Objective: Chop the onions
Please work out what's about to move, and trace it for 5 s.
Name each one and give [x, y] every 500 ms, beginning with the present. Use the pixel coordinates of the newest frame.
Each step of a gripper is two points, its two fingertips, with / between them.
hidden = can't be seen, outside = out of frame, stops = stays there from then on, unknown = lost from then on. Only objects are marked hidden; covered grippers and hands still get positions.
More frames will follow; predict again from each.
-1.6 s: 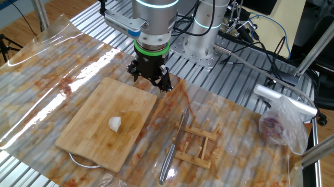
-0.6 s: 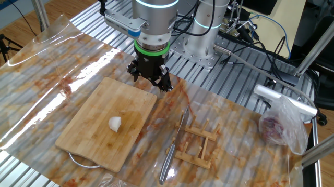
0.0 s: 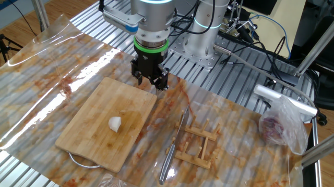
gripper: [159, 93]/[139, 83] [153, 92]/[146, 89] [152, 91]/[147, 89] [152, 92]/[147, 90] [154, 92]/[149, 89] [154, 91]/[154, 90] [162, 99]/[162, 99] [170, 112]/[170, 112] [169, 121]/[169, 121] stops

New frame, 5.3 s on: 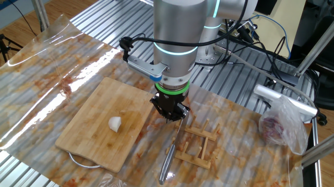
gripper: [169, 122]/[169, 122] [169, 122]/[169, 122] [169, 122]/[169, 122] [172, 124]/[172, 124] [173, 127]/[172, 126] [178, 131]/[172, 129] [178, 133]/[173, 131] [179, 134]/[174, 132] [179, 136]/[174, 134] [180, 137]/[174, 135] [181, 138]/[176, 136]

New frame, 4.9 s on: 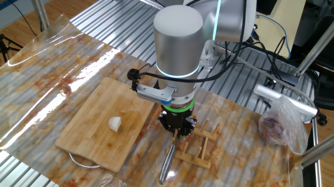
steel kitchen knife: [174, 145] [174, 145] [174, 145] [175, 145] [175, 145] [176, 142] [177, 136] [175, 123] [171, 115] [159, 115] [143, 118]
gripper: [181, 138]/[176, 136] [182, 139]/[177, 137] [182, 139]/[177, 138] [183, 139]/[178, 138] [183, 139]/[183, 138] [185, 138]/[184, 138] [187, 134]/[187, 134] [189, 122]/[189, 121] [185, 109]/[185, 109] [170, 111]/[170, 111] [153, 113]/[153, 113]

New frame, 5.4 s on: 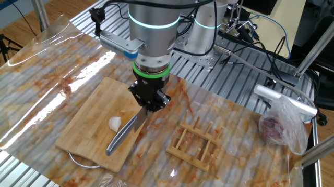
steel kitchen knife: [135, 121] [133, 120] [132, 120] [126, 116] [116, 111] [107, 106] [107, 108] [107, 112] [111, 118] [115, 124] [116, 128]
gripper: [149, 114]/[148, 114] [149, 114]/[149, 114] [149, 113]/[149, 113] [149, 114]/[148, 113] [133, 102]/[133, 102] [120, 99]/[120, 99] [119, 102]/[119, 101] [119, 105]/[118, 104] [124, 108]/[124, 108] [127, 115]/[127, 115] [127, 120]/[127, 120]

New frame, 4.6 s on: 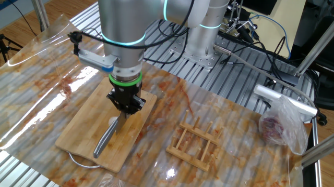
steel kitchen knife: [115, 125] [116, 129] [116, 132] [116, 134] [116, 134] [115, 132] [110, 126] [105, 118] [106, 121] stops
gripper: [127, 117]/[127, 117] [127, 121]/[127, 121] [126, 125]/[126, 125] [126, 125]/[126, 125] [126, 126]/[126, 126] [126, 123]/[126, 123] [123, 110]/[123, 109] [117, 109]/[117, 109] [117, 114]/[116, 113] stops

